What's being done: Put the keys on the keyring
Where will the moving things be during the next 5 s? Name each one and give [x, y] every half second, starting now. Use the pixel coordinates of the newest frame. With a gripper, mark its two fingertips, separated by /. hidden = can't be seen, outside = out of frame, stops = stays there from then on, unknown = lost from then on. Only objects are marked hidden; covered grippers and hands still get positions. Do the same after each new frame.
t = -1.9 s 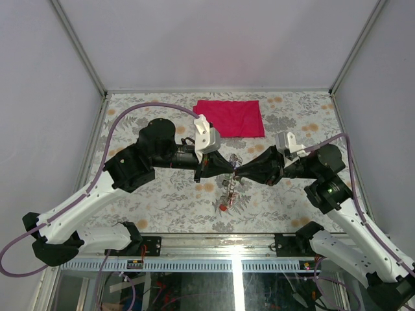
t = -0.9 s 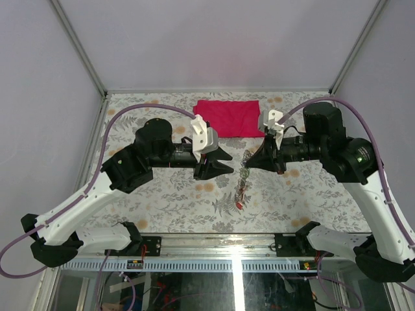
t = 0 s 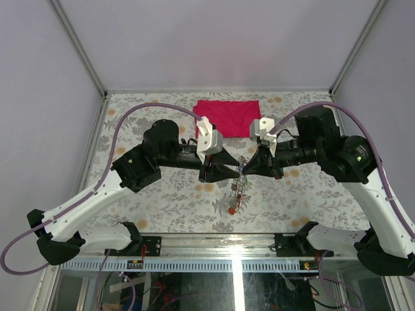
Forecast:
large metal keyring with tagged keys: [239, 181] [240, 183] [238, 178] [237, 171] [237, 168] [237, 168] [237, 167] [236, 167] [236, 167] [235, 174] [231, 174]
robot's left gripper: [241, 166]/[241, 175] [242, 171]/[242, 173] [241, 167]/[241, 167] [238, 159]/[238, 159] [236, 154]/[236, 154] [236, 154]/[236, 154] [236, 153]/[236, 153] [235, 154]/[235, 154] [235, 154]/[235, 155] [239, 165]/[239, 165] [229, 156]/[229, 156]
robot's right gripper: [243, 171]/[243, 171] [242, 172]/[242, 172] [241, 171]/[242, 160] [245, 155]/[252, 149] [242, 148]/[245, 148] [240, 150]/[243, 150] [240, 152]/[240, 152] [239, 154]/[239, 154] [248, 153]/[251, 150] [250, 166]/[253, 157] [237, 170]/[237, 164]

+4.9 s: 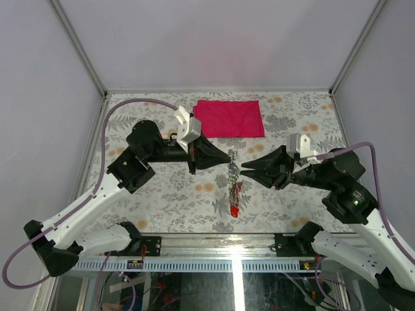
large metal keyring with tagged keys: [233, 176] [222, 165] [222, 167] [222, 169] [222, 165] [223, 166] [223, 167] [224, 170] [233, 172] [235, 173] [231, 175]
robot's left gripper: [232, 158]/[232, 158] [222, 152]/[222, 152] [223, 153]/[223, 153] [223, 153]/[223, 153] [223, 154]/[223, 154] [223, 154]/[223, 154] [223, 155]/[223, 155] [223, 153]/[222, 157] [223, 151]/[223, 156] [229, 153]/[229, 159] [236, 157]/[235, 163]
robot's right gripper: [240, 170]/[241, 164] [238, 151]/[238, 146] [231, 158]/[231, 153] [226, 158]/[226, 152] [227, 156]/[227, 149] [225, 156]/[225, 151] [223, 156]/[223, 156] [228, 156]/[228, 156] [239, 156]/[239, 156] [238, 161]/[238, 161] [238, 160]/[238, 160]

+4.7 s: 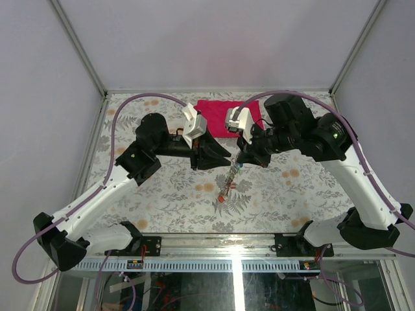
large metal keyring with tagged keys: [231, 174] [231, 175] [231, 176] [231, 175] [231, 176] [233, 176] [231, 170] [227, 163] stops
robot's left gripper: [232, 156]/[232, 162] [236, 158]/[236, 163] [237, 161]/[237, 161] [237, 160]/[237, 163] [236, 161]/[236, 164] [237, 163]/[237, 163] [235, 160]/[235, 160] [229, 145]/[229, 146] stops
robot's right gripper: [238, 160]/[238, 160] [238, 160]/[238, 160] [237, 163]/[237, 163] [239, 161]/[239, 161] [239, 161]/[239, 161] [237, 162]/[237, 162] [245, 159]/[248, 150] [243, 147]/[249, 140] [233, 148]/[235, 143] stops

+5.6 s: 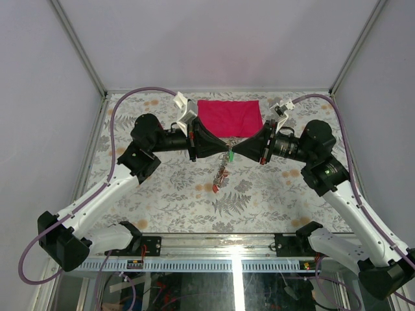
large metal keyring with tagged keys: [225, 163] [225, 164] [226, 165] [229, 165] [231, 165] [230, 166] [229, 166] [230, 167] [233, 169] [235, 170] [229, 173]
robot's left gripper: [229, 145]/[229, 145] [229, 145]/[229, 145] [232, 149]/[232, 149] [233, 150]/[233, 150] [234, 150]/[234, 150] [234, 151]/[234, 151] [234, 151]/[234, 152] [233, 151]/[233, 152] [234, 150]/[233, 153] [232, 150]/[232, 154] [222, 154]/[223, 158]
robot's right gripper: [233, 147]/[233, 147] [236, 148]/[236, 148] [232, 151]/[232, 151] [241, 151]/[244, 146] [242, 153]/[244, 148] [237, 153]/[238, 146] [234, 152]/[235, 148] [233, 152]/[233, 152] [234, 151]/[234, 151] [241, 156]/[241, 156] [228, 165]/[228, 165]

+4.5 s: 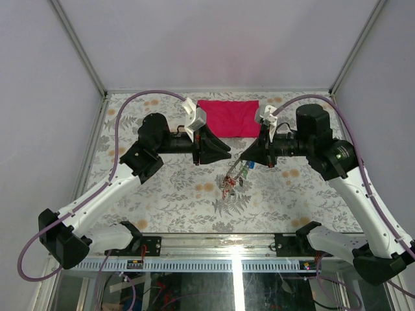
large metal keyring with tagged keys: [235, 170] [229, 173] [229, 176] [226, 178] [221, 182] [220, 183] [224, 180] [218, 175] [218, 174] [218, 175] [217, 177]
robot's left gripper: [232, 149]/[232, 154] [221, 154]/[222, 159] [216, 157]/[216, 162] [219, 162]/[220, 167] [223, 166]/[223, 171] [224, 166]/[224, 171] [224, 169]/[224, 170] [221, 161]/[221, 161] [221, 154]/[221, 155] [222, 159]/[222, 159] [223, 161]/[223, 161]
robot's right gripper: [241, 156]/[241, 156] [227, 165]/[227, 165] [231, 165]/[231, 165] [227, 167]/[227, 167] [225, 167]/[225, 167] [224, 168]/[224, 168] [224, 168]/[224, 168] [239, 144]/[244, 138] [233, 160]/[241, 150] [242, 168]/[253, 158] [252, 163]/[266, 154]

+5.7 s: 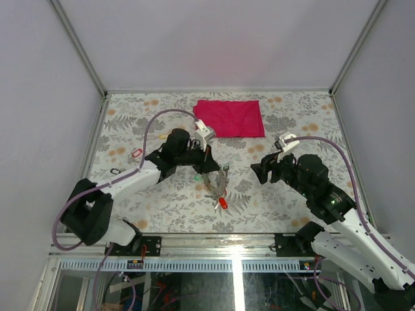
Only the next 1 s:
robot's left gripper: [220, 167]/[220, 167] [230, 166]/[231, 167] [216, 140]/[230, 146]
robot's right gripper: [252, 165]/[266, 156] [256, 166]/[271, 159] [259, 165]/[281, 156]

